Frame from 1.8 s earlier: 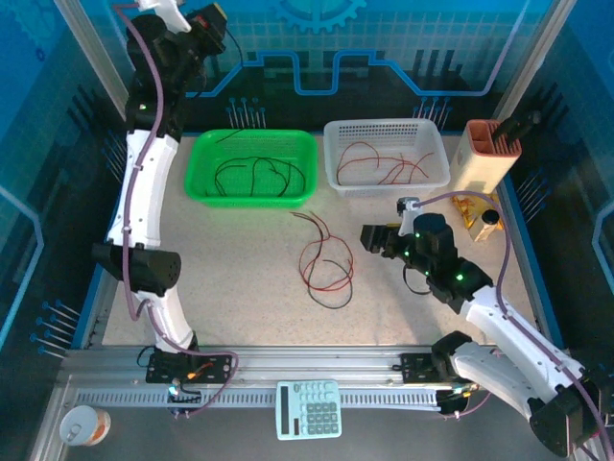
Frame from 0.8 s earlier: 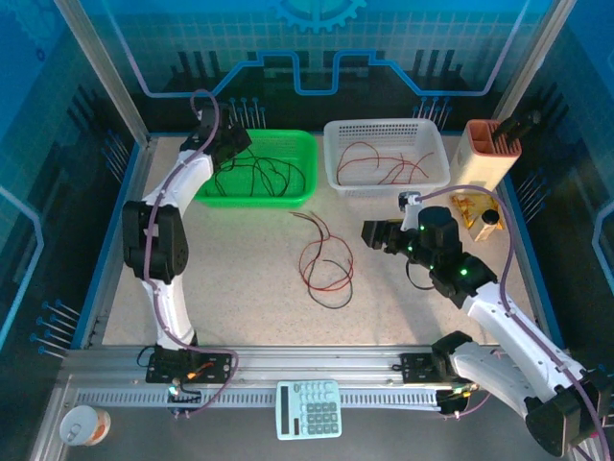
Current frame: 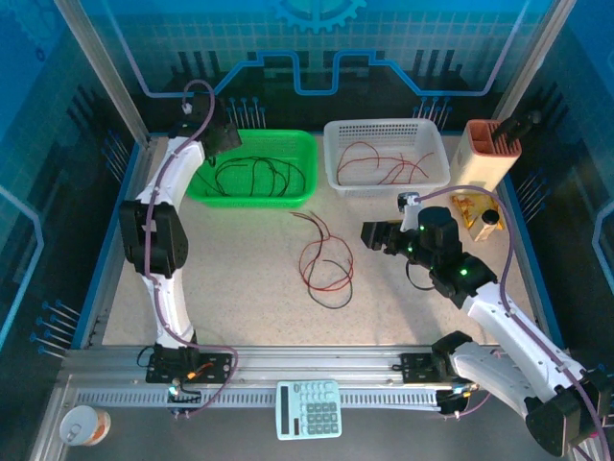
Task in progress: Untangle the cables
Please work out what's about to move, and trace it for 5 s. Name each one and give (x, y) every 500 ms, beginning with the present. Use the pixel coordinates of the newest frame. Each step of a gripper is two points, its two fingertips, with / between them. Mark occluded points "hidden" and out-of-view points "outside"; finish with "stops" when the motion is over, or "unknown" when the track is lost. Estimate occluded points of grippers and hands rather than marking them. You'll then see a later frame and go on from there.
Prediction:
black cable: (241, 174) (240, 174) (238, 174) (238, 174) (240, 175) (245, 174) (250, 174) stops
robot's left gripper: (197, 151)/(229, 140) (185, 154)/(216, 142) (160, 180)/(178, 159) (174, 177)/(185, 156) (182, 168)/(183, 167) (201, 141)/(202, 141) (239, 158)/(239, 158) (216, 172)/(238, 168) (209, 146)/(241, 138) (220, 176)/(252, 164) (278, 230)/(305, 233)
robot's right gripper: (364, 225)/(385, 224) (362, 225)/(383, 224) (359, 224)/(380, 223) (354, 224)/(375, 223) (353, 223)/(374, 222) (348, 222)/(369, 220) (346, 223)/(366, 220) (343, 226)/(364, 222) (336, 225)/(358, 222) (325, 231)/(346, 229) (336, 227)/(358, 228)

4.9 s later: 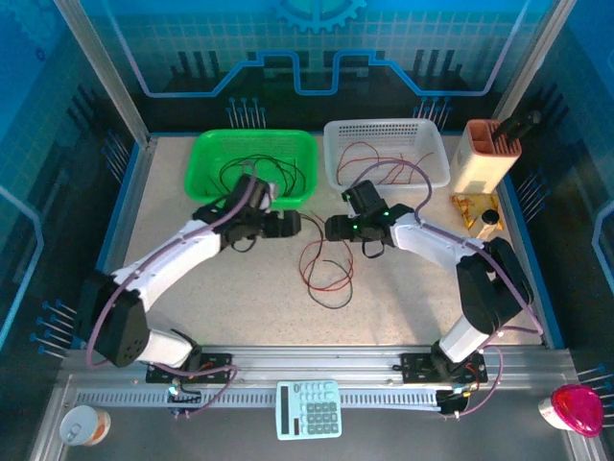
red cable: (320, 255) (322, 256) (323, 257) (326, 255) (331, 248) (333, 242) (332, 223) (342, 171) (354, 149) (361, 158) (369, 166)
black cable: (324, 265) (326, 266) (328, 267) (332, 266) (338, 263) (342, 261) stops
red cable: (325, 255) (329, 256) (332, 257) (334, 258) (336, 256) (338, 255) stops
robot's left gripper: (266, 225)/(295, 224) (312, 238)/(331, 247) (315, 245)/(323, 249) (318, 242)/(319, 242) (322, 228)/(322, 229) (329, 220)/(329, 220) (330, 218)/(334, 220) (327, 222)/(335, 226) (320, 227)/(331, 232) (304, 213)/(330, 222) (298, 216)/(327, 223)
robot's right gripper: (331, 231)/(352, 231) (354, 219)/(376, 222) (357, 222)/(378, 226) (353, 221)/(373, 225) (342, 216)/(361, 223) (334, 204)/(347, 215) (328, 201)/(328, 202) (327, 142)/(327, 142) (378, 64)/(379, 65) (376, 69)/(376, 69) (357, 149)/(362, 152)

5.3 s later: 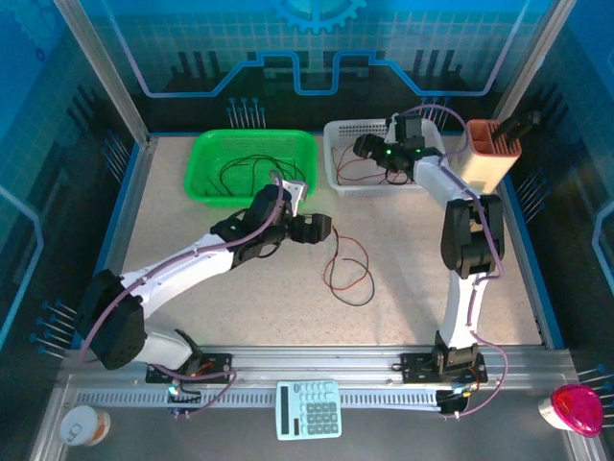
black cable: (345, 264) (345, 264) (345, 264) (345, 264) (343, 263) (334, 250) (330, 219) (327, 203) (329, 189) (332, 161) (335, 130)
red cable: (342, 255) (342, 255) (342, 255) (342, 255) (341, 255) (334, 251) (332, 244) (324, 240) (328, 235) (329, 231) (328, 228)
robot's left gripper: (297, 215)/(327, 221) (303, 234)/(327, 240) (310, 236)/(332, 240) (301, 230)/(325, 233) (285, 223)/(311, 223) (286, 216)/(312, 215) (313, 211)/(332, 216) (335, 212)/(348, 218) (350, 196)/(350, 196) (362, 148)/(362, 148) (370, 113)/(370, 113)
robot's right gripper: (357, 148)/(377, 157) (372, 133)/(393, 141) (363, 211)/(385, 216) (360, 264)/(375, 262) (353, 264)/(364, 261) (354, 240)/(354, 240) (346, 193)/(347, 193) (340, 183)/(340, 183) (353, 180)/(370, 181) (336, 239)/(357, 234) (319, 238)/(342, 234)

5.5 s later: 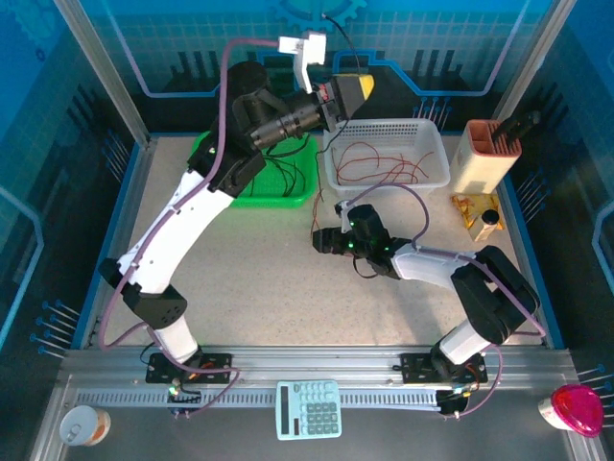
black cable: (338, 99) (285, 91) (246, 121) (248, 174) stops
red cable: (328, 225) (334, 238) (334, 238) (334, 238) (334, 238) (335, 230) (333, 207) (341, 179) (368, 163) (382, 156) (376, 161)
robot's left gripper: (370, 80)/(370, 80) (297, 41)/(298, 41) (263, 68)/(264, 67) (259, 148)/(260, 148) (247, 170)/(269, 172) (245, 148)/(273, 147) (232, 149)/(263, 141) (224, 154)/(254, 145) (224, 162)/(253, 153) (225, 166)/(253, 157) (224, 168)/(252, 158)
robot's right gripper: (315, 236)/(334, 233) (328, 226)/(350, 224) (330, 224)/(354, 224) (332, 216)/(357, 220) (336, 223)/(352, 225) (340, 223)/(340, 223) (328, 196)/(329, 196) (349, 132)/(350, 132) (385, 116)/(385, 116) (364, 147)/(365, 147) (364, 138)/(389, 142)

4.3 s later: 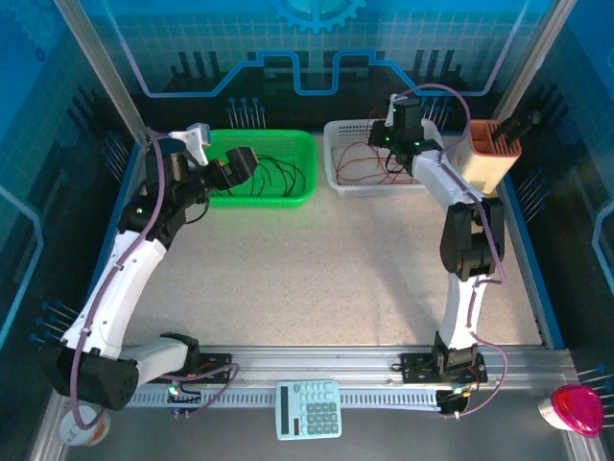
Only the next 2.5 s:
red cable: (384, 154) (379, 159) (373, 164) stops
robot's left gripper: (224, 164)/(253, 155) (225, 167)/(254, 157) (217, 170)/(247, 162) (192, 205)/(229, 203) (200, 224)/(234, 224) (200, 216)/(233, 217)
robot's right gripper: (376, 129)/(376, 129) (358, 155)/(379, 159) (372, 131)/(402, 135) (390, 202)/(424, 203) (402, 222)/(436, 220) (395, 220)/(427, 215)

